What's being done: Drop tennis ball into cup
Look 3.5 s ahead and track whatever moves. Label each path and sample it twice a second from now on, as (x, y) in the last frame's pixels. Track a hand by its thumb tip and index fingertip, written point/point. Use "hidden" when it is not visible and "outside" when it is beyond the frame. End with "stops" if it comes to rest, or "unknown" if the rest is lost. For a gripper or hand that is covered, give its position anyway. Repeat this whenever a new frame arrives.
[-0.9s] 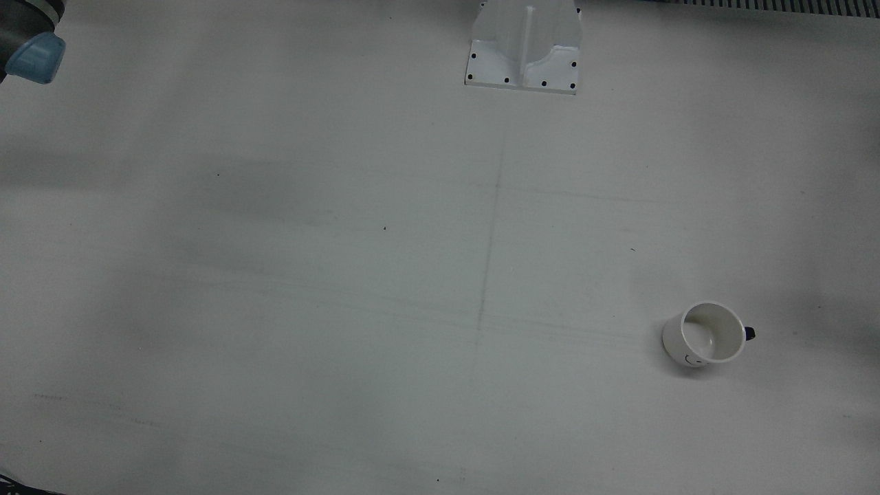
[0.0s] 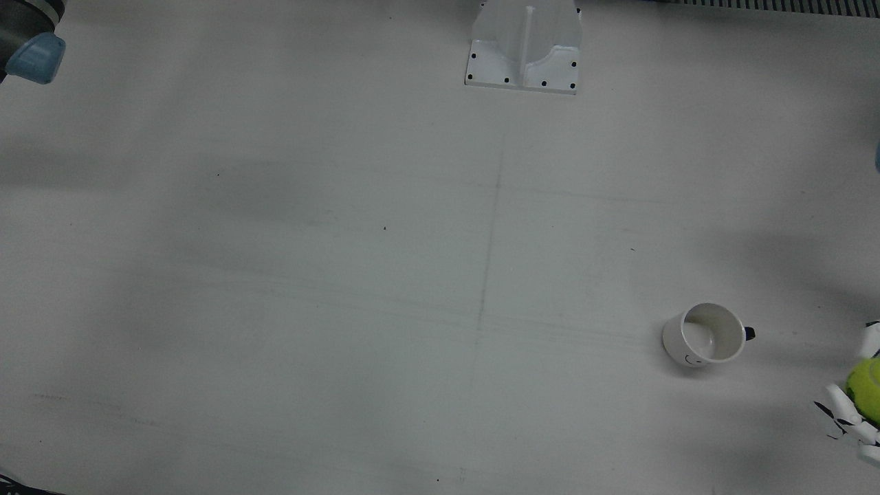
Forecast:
yellow-green tennis ball: (879, 391) (800, 360) (778, 335) (767, 316) (756, 322) (737, 328) (716, 336) (704, 340)
white five-fingered robot hand: (863, 356)/(859, 451) (784, 327)/(761, 403) (762, 305)/(725, 376) (752, 289)/(707, 360) (743, 292)/(716, 374) (786, 314)/(763, 391) (845, 341)/(822, 410) (879, 357)/(857, 421)

